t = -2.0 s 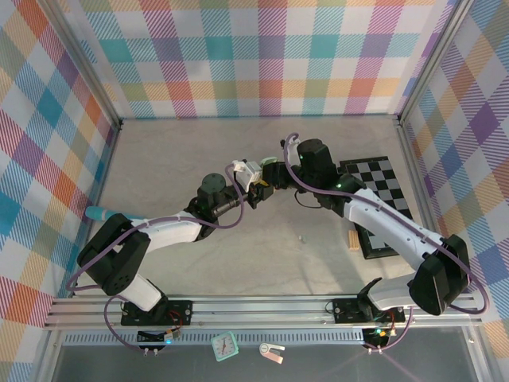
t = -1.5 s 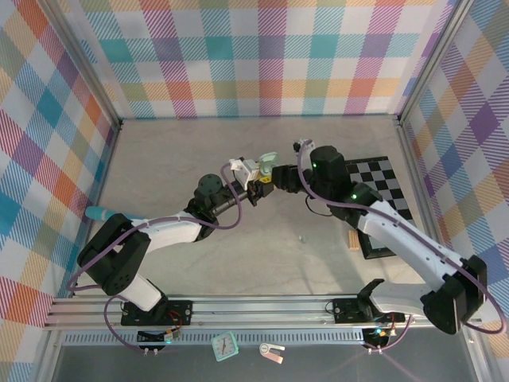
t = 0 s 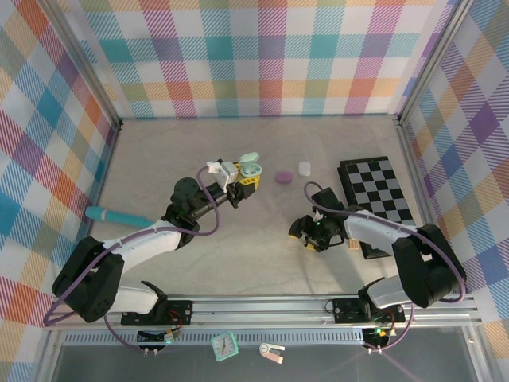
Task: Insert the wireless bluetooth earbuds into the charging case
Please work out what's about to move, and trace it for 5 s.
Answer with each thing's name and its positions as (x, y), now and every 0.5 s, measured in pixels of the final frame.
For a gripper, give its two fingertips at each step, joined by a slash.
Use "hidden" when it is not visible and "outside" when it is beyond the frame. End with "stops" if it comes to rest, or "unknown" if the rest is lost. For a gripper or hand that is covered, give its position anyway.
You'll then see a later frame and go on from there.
mint green charging case: (251, 166) (251, 166) (251, 166) (250, 168) (250, 169) (249, 169) (247, 169) (246, 169) (247, 171) (253, 176) (258, 179)
mint green earbud: (301, 239) (301, 239) (301, 239) (302, 238) (303, 237) (303, 237) (304, 238) (304, 238) (305, 233) hidden (268, 185)
mint green earbud: (247, 170) (247, 170) (247, 170) (246, 172) (246, 173) (245, 173) (243, 173) (242, 174) (243, 176) (249, 180) (253, 183)
robot's left gripper: (251, 167)/(257, 175) (251, 168)/(257, 176) (250, 167)/(257, 175) (250, 169)/(256, 177) (250, 170)/(256, 177) (247, 170)/(254, 178) (246, 170)/(252, 178) (245, 171)/(252, 178) (247, 172)/(253, 180) (254, 177)/(259, 186) (260, 181)/(263, 190)
robot's right gripper: (292, 235)/(305, 244) (298, 223)/(309, 232) (298, 230)/(307, 237) (299, 231)/(304, 235) (301, 231)/(306, 234) (298, 234)/(305, 236) (300, 235)/(306, 236) (301, 234)/(306, 235) (299, 223)/(303, 223) (283, 191)/(285, 191) (270, 182)/(271, 182)

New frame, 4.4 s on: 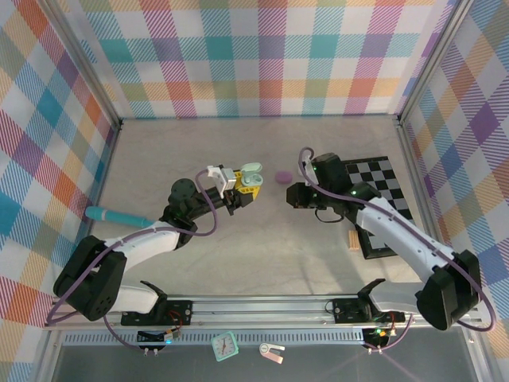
mint green charging case: (252, 175) (258, 179) (260, 180) (261, 180) (261, 180) (261, 179) (260, 178) (261, 178) (261, 181) stops
robot's left gripper: (253, 176)/(257, 185) (259, 180)/(263, 189) stops
robot's right gripper: (287, 196)/(289, 196) (271, 184)/(273, 184) (267, 181)/(269, 181) (266, 180)/(267, 179) (265, 179)/(267, 179) (264, 180)/(270, 178) (266, 179)/(273, 177) (261, 181)/(269, 179) (264, 175)/(273, 168) (252, 173)/(261, 167) (269, 170)/(278, 169)

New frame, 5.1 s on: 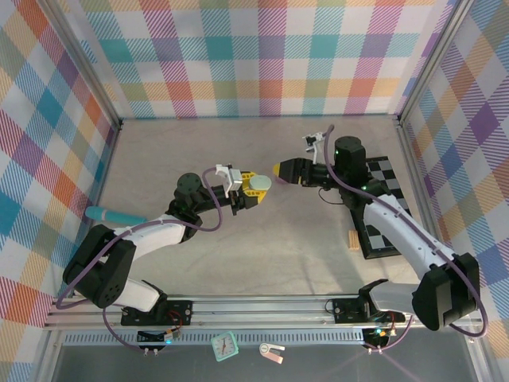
mint green charging case: (260, 183) (261, 174) (260, 171) (260, 171) (263, 176) (269, 194) (274, 205) stops
robot's left gripper: (262, 181)/(265, 190) (263, 170)/(267, 180) (263, 168)/(267, 178) (261, 165)/(268, 181) (250, 176)/(262, 203) (242, 191)/(255, 216) (240, 197)/(253, 221) (206, 180)/(230, 196) (167, 195)/(194, 199) (166, 193)/(193, 193) (165, 187)/(191, 186)
robot's right gripper: (273, 170)/(281, 171) (267, 168)/(270, 175) (263, 166)/(263, 172) (263, 167)/(263, 171) (265, 172)/(267, 175) (267, 193)/(271, 196) (271, 200)/(279, 205) (283, 181)/(306, 183) (329, 179)/(356, 179) (333, 187)/(359, 186) (336, 183)/(362, 183)

